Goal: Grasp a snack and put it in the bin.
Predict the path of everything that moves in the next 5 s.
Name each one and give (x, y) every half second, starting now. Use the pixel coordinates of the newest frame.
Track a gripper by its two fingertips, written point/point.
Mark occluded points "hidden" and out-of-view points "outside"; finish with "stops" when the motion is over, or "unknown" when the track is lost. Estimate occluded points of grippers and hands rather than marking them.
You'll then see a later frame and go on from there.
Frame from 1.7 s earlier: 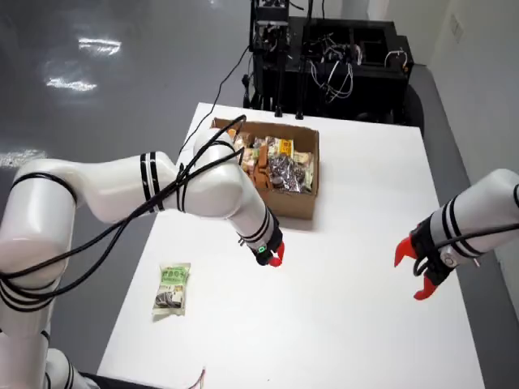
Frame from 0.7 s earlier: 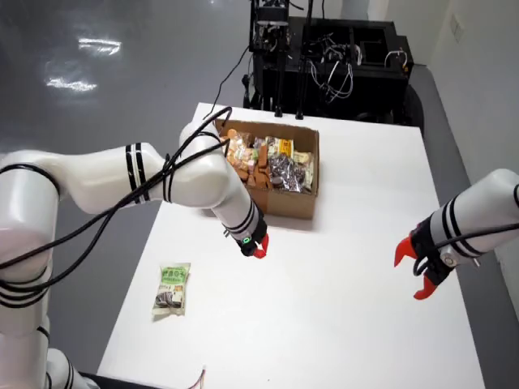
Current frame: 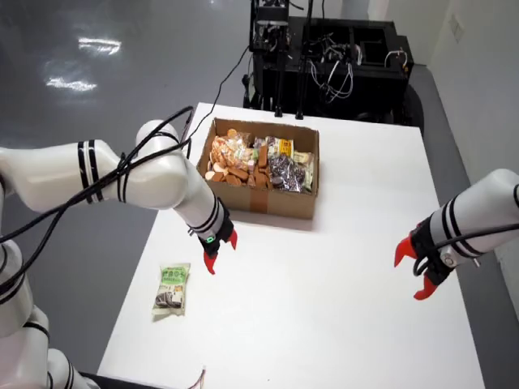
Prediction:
left gripper: (213, 274)/(234, 250) (198, 272)/(224, 252) (183, 271)/(214, 254) (170, 280)/(205, 269) (165, 280)/(198, 271) (162, 285)/(193, 275) (159, 289)/(189, 280) (158, 285)/(187, 277) (157, 284)/(187, 277) (160, 290)/(185, 282) (166, 299)/(182, 291)

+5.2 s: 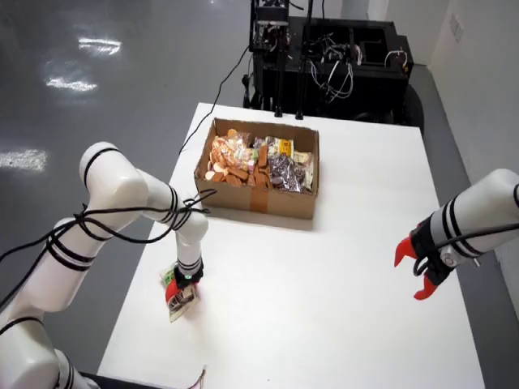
green and white snack packet: (179, 292) (193, 287) (209, 282) (225, 250) (249, 215) (273, 179) (284, 152) (277, 173) (283, 173) stops
left gripper: (168, 303)/(181, 294) (186, 289)/(193, 286) (204, 284)/(211, 281) (223, 253)/(229, 249) (246, 216)/(251, 212) (269, 179)/(274, 175) (278, 153)/(285, 142) (273, 139)/(285, 114) (270, 143)/(281, 119) (268, 139)/(273, 134) (276, 171)/(281, 166)

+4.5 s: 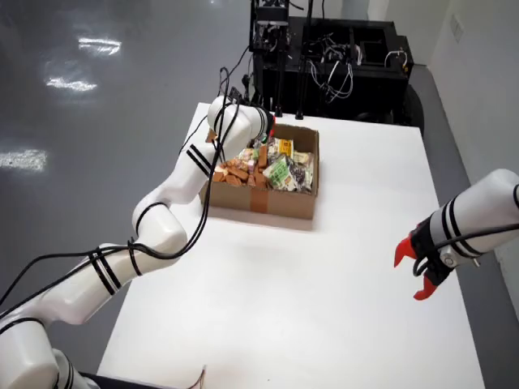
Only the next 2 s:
left gripper: (268, 139)/(273, 134) (276, 171)/(281, 166) (284, 202)/(289, 198) (291, 234)/(296, 230) (295, 265)/(300, 261)

